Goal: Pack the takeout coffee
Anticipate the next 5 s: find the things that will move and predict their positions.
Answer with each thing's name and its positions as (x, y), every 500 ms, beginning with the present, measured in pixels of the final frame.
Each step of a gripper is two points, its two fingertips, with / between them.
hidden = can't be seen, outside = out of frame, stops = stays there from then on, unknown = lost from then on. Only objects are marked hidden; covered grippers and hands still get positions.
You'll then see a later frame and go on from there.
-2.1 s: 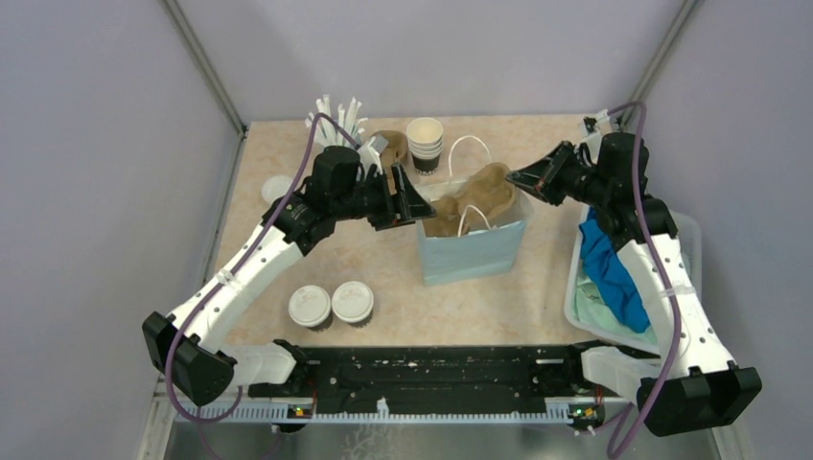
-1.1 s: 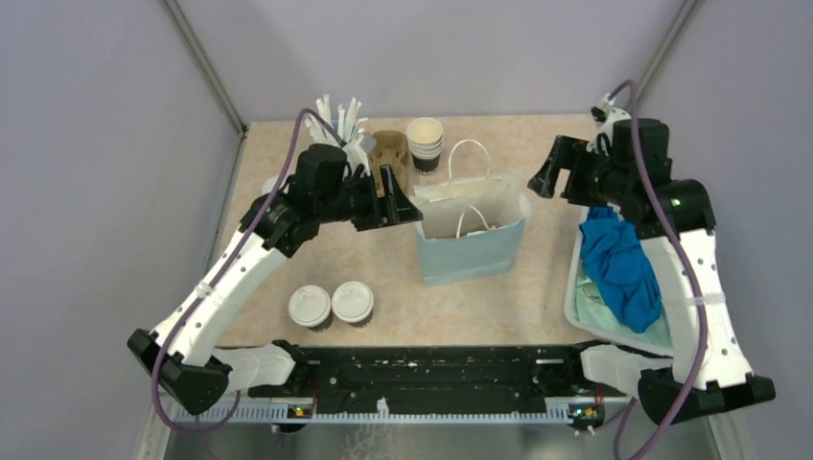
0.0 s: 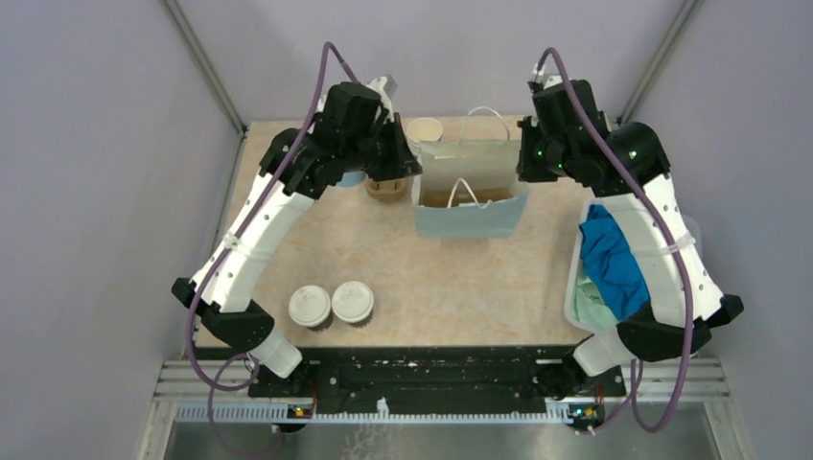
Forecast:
light blue paper bag: (469, 189) (455, 216) stops
black coffee cup with white lid: (353, 304) (353, 304) (353, 304) (353, 304) (353, 304) (353, 304) (353, 304) (353, 302) (353, 301) (374, 255) (534, 122)
robot's left gripper: (420, 170)/(421, 169) (363, 189)/(399, 185) (278, 209)/(309, 209) (249, 228)/(268, 232) (252, 234)/(270, 239) (258, 237)/(277, 241) (265, 239)/(285, 244) (268, 239)/(288, 244) (269, 239)/(290, 244) (282, 224)/(308, 216) (379, 194)/(412, 184)
robot's right gripper: (519, 168)/(520, 168) (505, 186)/(543, 183) (381, 284)/(417, 259) (338, 321)/(372, 295) (335, 318)/(368, 293) (335, 312)/(368, 289) (337, 309)/(369, 287) (336, 308)/(364, 287) (338, 305)/(365, 286) (377, 259)/(406, 234) (528, 137)/(576, 122)

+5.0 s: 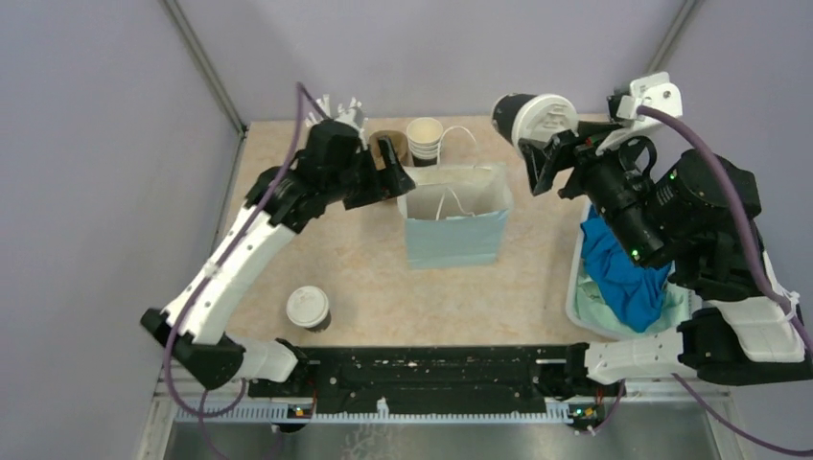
light blue paper bag: (455, 216) (455, 216) (448, 223) (441, 229) (436, 235) (435, 234) (435, 233) (438, 234) stops
black coffee cup with white lid: (535, 122) (501, 143) (481, 181) (460, 218) hidden hidden hidden hidden hidden hidden hidden
robot's left gripper: (378, 194)/(412, 184) (395, 198)/(411, 194) (406, 192)/(406, 192) (402, 205)/(402, 205) (399, 207)/(399, 207) (395, 206)/(395, 206) (396, 209)/(396, 209) (397, 215)/(397, 215) (394, 225)/(394, 225) stops
robot's right gripper: (527, 137)/(575, 123) (494, 156)/(533, 137) (487, 195)/(521, 172) (461, 223)/(486, 193) (444, 256)/(458, 221) (444, 262)/(458, 227) (446, 265)/(459, 231) (440, 254)/(450, 221) (443, 262)/(448, 230) (451, 250)/(456, 218) (440, 260)/(445, 230)

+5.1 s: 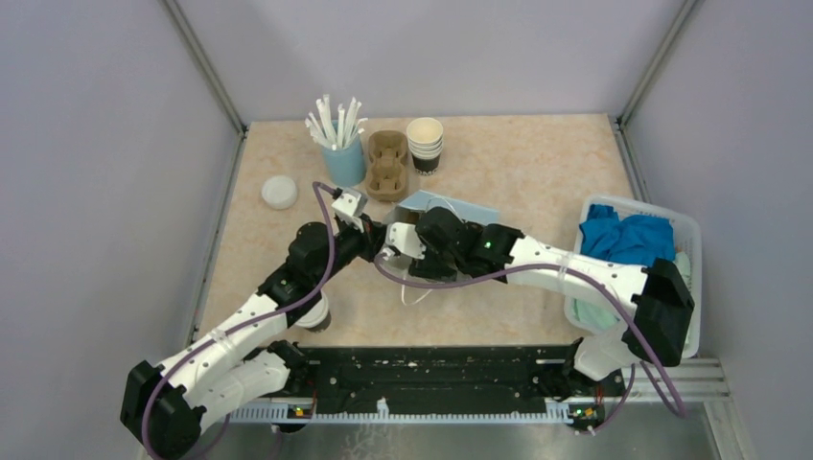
light blue paper bag: (441, 236) (443, 236) (445, 234) (443, 230) (442, 229) (443, 226) (441, 225) (437, 225) (434, 225) stops
robot's right gripper: (439, 260)/(445, 229) (439, 257)/(445, 227) (444, 248)/(448, 217) (449, 245)/(454, 215) (442, 244)/(446, 215) (453, 236)/(458, 206) (455, 231)/(460, 202) (450, 225)/(458, 196) (445, 231)/(449, 201) (443, 232)/(441, 201) (443, 233)/(438, 203)

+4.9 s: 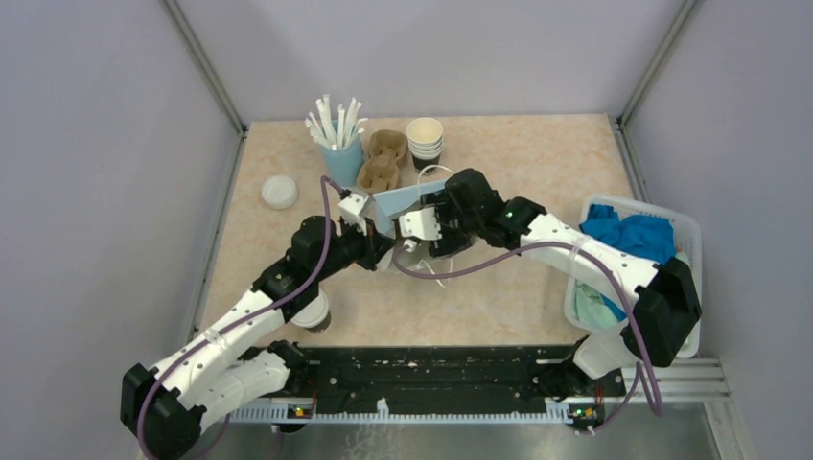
light blue paper bag: (429, 225) (427, 223) (425, 221) (423, 220) (424, 221) (428, 232) (428, 241) (427, 244) (431, 241) (440, 233) (443, 231)
brown cardboard cup carrier: (429, 222) hidden hidden hidden (427, 226) (429, 241) (429, 250) (428, 251) (432, 250) hidden hidden
robot's left gripper: (395, 241)/(395, 241) (397, 243)/(397, 243) (398, 243)/(398, 243) (396, 243)/(396, 243) (396, 243)/(396, 243) (396, 247)/(396, 247) (381, 243)/(381, 243) (377, 236)/(377, 236) (383, 228)/(383, 228) (395, 219)/(398, 218) (372, 205)/(404, 205)
robot's right gripper: (443, 233)/(438, 203) (439, 230)/(432, 201) (433, 225)/(427, 196) (427, 225)/(423, 197) (427, 229)/(425, 200) (435, 252)/(434, 222) (433, 262)/(436, 234) (429, 260)/(434, 232) (426, 259)/(438, 221) (433, 222)/(459, 184) (437, 188)/(480, 166)

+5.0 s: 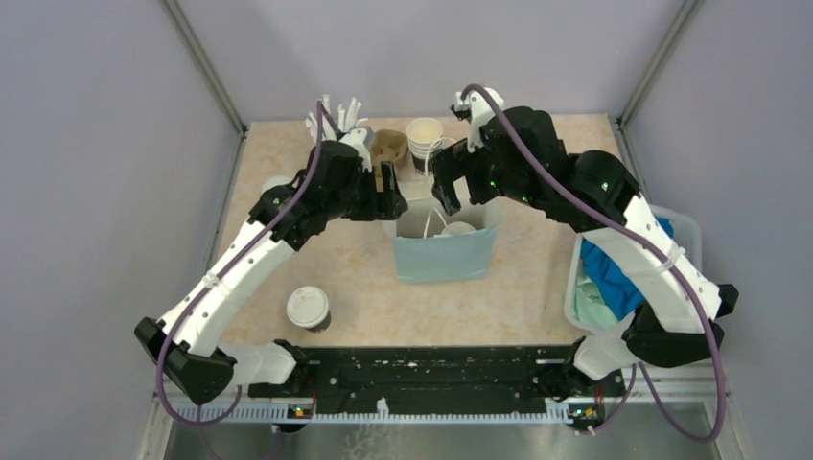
black coffee cup with white lid: (459, 239) (458, 237) (453, 233) (453, 231) (452, 230) (452, 230) (443, 236) (436, 234) (432, 227) stops
robot's left gripper: (374, 205)/(406, 205) (372, 217)/(406, 217) (403, 246)/(431, 244) (427, 263)/(456, 270) (338, 236)/(373, 229) (370, 252)/(398, 246) (403, 292)/(429, 288) (414, 288)/(442, 282) (382, 277)/(410, 275) (304, 204)/(333, 219) (228, 199)/(261, 209)
robot's right gripper: (436, 189)/(478, 165) (474, 188)/(517, 188) (440, 181)/(477, 185) (424, 155)/(458, 157) (516, 186)/(554, 197) (489, 233)/(523, 244) (464, 223)/(495, 232) (437, 200)/(467, 206) (494, 179)/(531, 182) (453, 239)/(484, 215) (304, 315)/(338, 282)

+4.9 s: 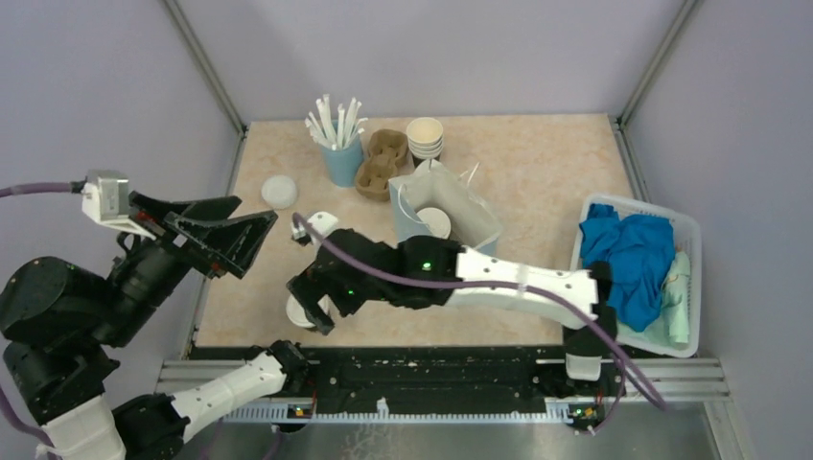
black coffee cup with white lid: (309, 309) (309, 309) (309, 309) (309, 309) (309, 309) (309, 309) (309, 308) (312, 306) hidden (405, 198) (477, 168)
robot's left gripper: (243, 195)/(276, 208) (210, 206)/(242, 213) (210, 207)/(242, 213) (210, 207)/(243, 214) (214, 208)/(247, 215) (221, 209)/(255, 216) (222, 208)/(257, 216) (222, 208)/(256, 215) (228, 204)/(263, 210) (298, 197)/(337, 198) (369, 146)/(403, 142)
robot's right gripper: (310, 313)/(344, 279) (296, 316)/(329, 286) (295, 322)/(324, 291) (294, 319)/(322, 289) (294, 320)/(320, 291) (296, 317)/(322, 287) (298, 317)/(322, 288) (299, 315)/(321, 289) (310, 300)/(333, 274) (380, 231)/(411, 201) (486, 176)/(525, 158)

